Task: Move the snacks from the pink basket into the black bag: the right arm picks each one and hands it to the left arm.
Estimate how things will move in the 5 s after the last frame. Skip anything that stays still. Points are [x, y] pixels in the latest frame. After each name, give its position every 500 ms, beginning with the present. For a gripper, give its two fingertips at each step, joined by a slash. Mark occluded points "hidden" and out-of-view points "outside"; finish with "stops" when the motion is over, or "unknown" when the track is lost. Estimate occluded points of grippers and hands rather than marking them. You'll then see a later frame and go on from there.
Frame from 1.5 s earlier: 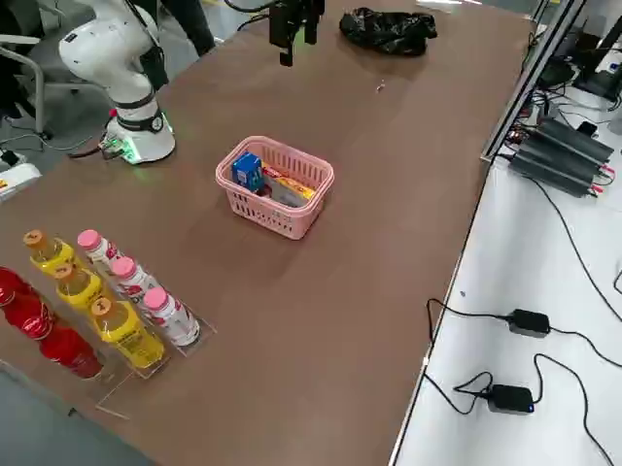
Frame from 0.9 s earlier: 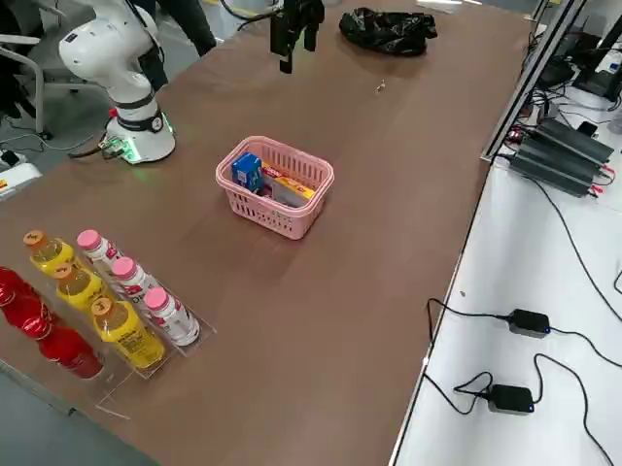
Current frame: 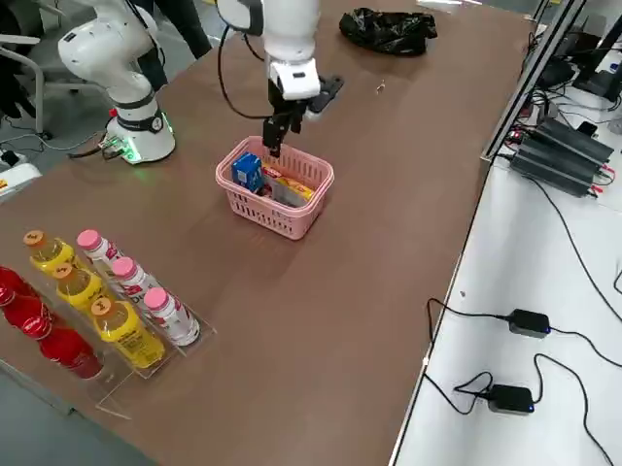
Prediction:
robot's right gripper: [276, 155]/[295, 133] [253, 171]/[273, 149] [241, 169]/[261, 148] [236, 171]/[256, 150] [237, 171]/[255, 150] [240, 173]/[257, 152] [241, 174]/[258, 153] [242, 175]/[259, 154] [244, 178]/[259, 157] [242, 181]/[257, 160] [243, 182]/[256, 162]

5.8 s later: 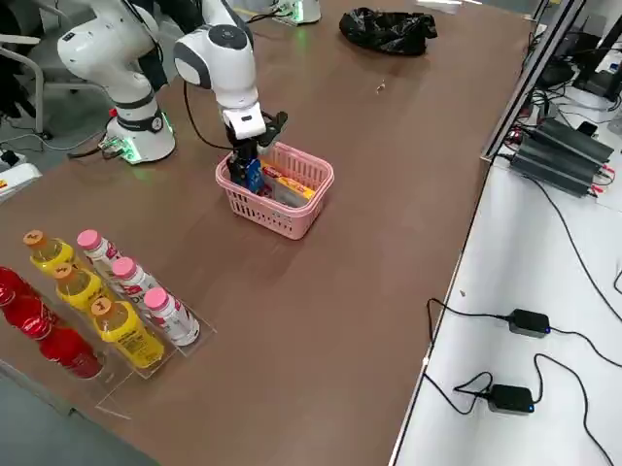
blue snack box: [249, 178] [255, 162] [262, 147] [268, 132] [295, 106] [322, 79] [354, 47] [380, 21] [395, 10] [404, 4] [405, 3]
robot's left gripper: outside outside outside outside outside outside outside outside/[433, 2] outside/[424, 5] outside outside
robot's right gripper: [246, 179]/[254, 168] [246, 176]/[253, 166] [256, 158]/[263, 147] [270, 124]/[275, 113] [286, 91]/[291, 78] [318, 75]/[322, 60] [350, 55]/[356, 39] [372, 16]/[378, 0] [390, 3]/outside stops

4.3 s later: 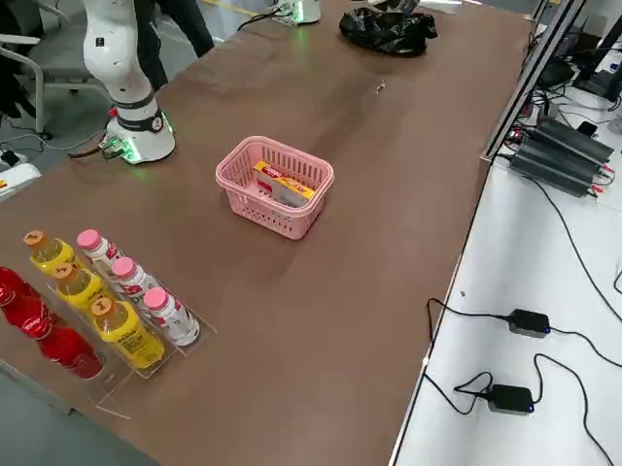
robot's right gripper: [393, 1]/outside [393, 1]/outside [394, 1]/outside outside outside outside outside outside [387, 11]/outside [380, 44]/[392, 16] [352, 67]/[362, 44]

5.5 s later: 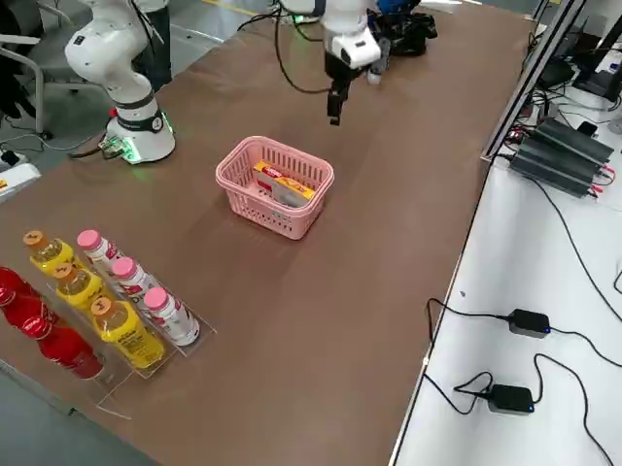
robot's left gripper: [403, 8]/outside [406, 15]/[400, 7] [410, 15]/[401, 4] [416, 6]/outside outside outside outside outside outside outside outside
robot's right gripper: [335, 122]/[343, 99] [309, 150]/[318, 126] [284, 154]/[295, 130] [273, 163]/[285, 140] [267, 170]/[280, 148] [264, 175]/[277, 153] [262, 178]/[276, 156] [266, 182]/[281, 160] [268, 187]/[283, 166] [268, 190]/[283, 170] [268, 192]/[283, 171]

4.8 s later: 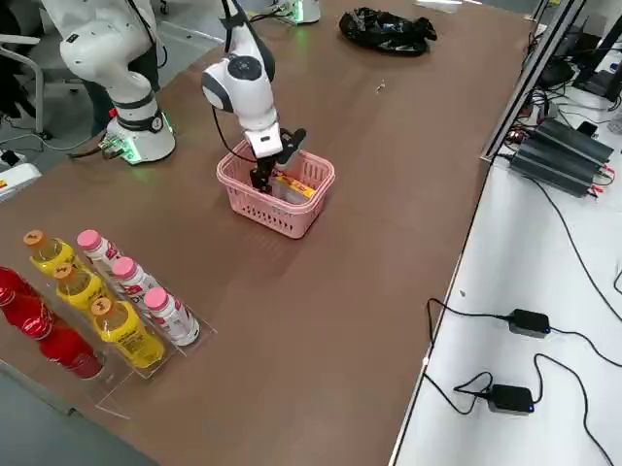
long yellow snack box: [285, 184] [284, 185] [284, 186] [284, 187] [284, 188] [284, 188] [284, 188] [284, 187] [285, 183] [285, 175] [285, 167]
robot's right gripper: [268, 191]/[283, 170] [269, 192]/[283, 173] [271, 191]/[283, 175] [272, 191]/[283, 176] [272, 194]/[283, 179] [275, 194]/[284, 181] [277, 191]/[283, 184] [280, 190]/[284, 184] [280, 186]/[284, 180] [282, 175]/[286, 169] [281, 168]/[284, 161]

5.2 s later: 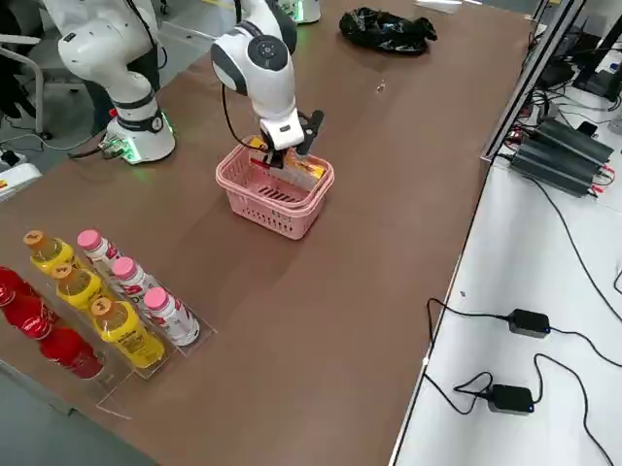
long yellow snack box: [285, 164] [282, 164] [279, 164] [274, 163] [270, 155] [267, 145] [274, 125] [299, 91] [326, 58] [361, 32] [382, 16]
robot's right gripper: [280, 166]/[283, 159] [276, 166]/[280, 159] [275, 165]/[278, 159] [269, 163]/[272, 157] [264, 163]/[267, 156] [258, 151]/[261, 144] [265, 133]/[267, 126] [291, 100]/[293, 93] [324, 59]/[326, 51] [361, 27]/[363, 19] [386, 3]/outside

